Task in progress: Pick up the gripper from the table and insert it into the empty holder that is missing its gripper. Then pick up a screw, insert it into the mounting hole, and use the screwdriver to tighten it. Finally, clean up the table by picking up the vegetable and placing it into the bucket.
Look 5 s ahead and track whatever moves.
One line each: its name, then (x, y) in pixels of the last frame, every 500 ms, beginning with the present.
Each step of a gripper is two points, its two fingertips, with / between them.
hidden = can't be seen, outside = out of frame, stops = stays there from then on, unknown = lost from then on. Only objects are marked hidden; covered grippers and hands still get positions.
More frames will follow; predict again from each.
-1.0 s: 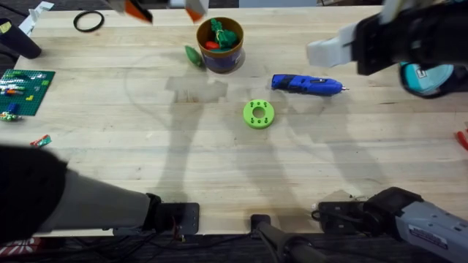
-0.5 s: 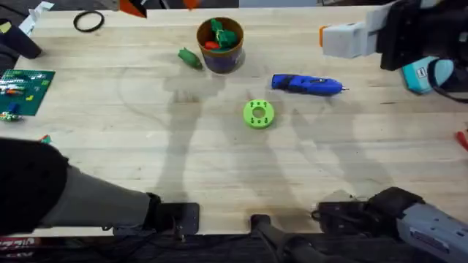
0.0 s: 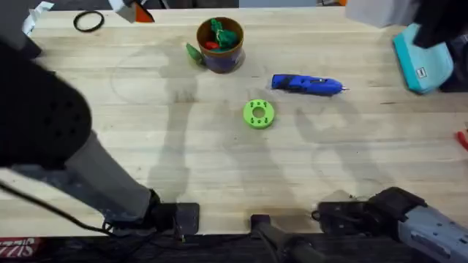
left gripper: (154, 22)/(186, 0) (170, 42)/(195, 20) (173, 55)/(195, 36) (175, 58)/(196, 39) (174, 59)/(195, 41) (174, 61)/(195, 42) (164, 50)/(184, 28) (180, 60)/(199, 39) (181, 66)/(201, 42) (182, 63)/(198, 47) (189, 52)/(203, 45)
right gripper: (341, 1)/(388, 0) (358, 0)/(406, 0) (357, 0)/(406, 0) (357, 0)/(405, 0) outside outside outside outside outside outside outside

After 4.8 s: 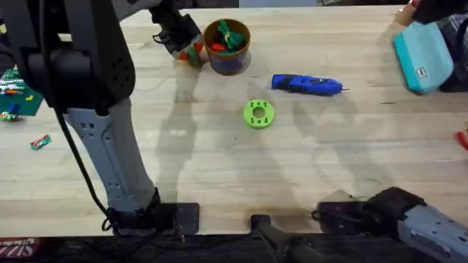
toy corn with green husk: (193, 56) (202, 41) (211, 26) (218, 22) (217, 29) (215, 37) stops
left gripper: (186, 58)/(200, 51) (194, 41)/(209, 35) (203, 24)/(218, 19) (209, 21)/(225, 15) (183, 16)/(216, 8) (152, 9)/(205, 1) (139, 17)/(199, 8) (139, 20)/(200, 12) (141, 25)/(200, 17) (137, 27)/(192, 20) (126, 35)/(179, 31)
right gripper: outside outside outside outside outside outside outside outside (439, 0)/(467, 0) (422, 10)/(467, 5) (393, 34)/(452, 22)

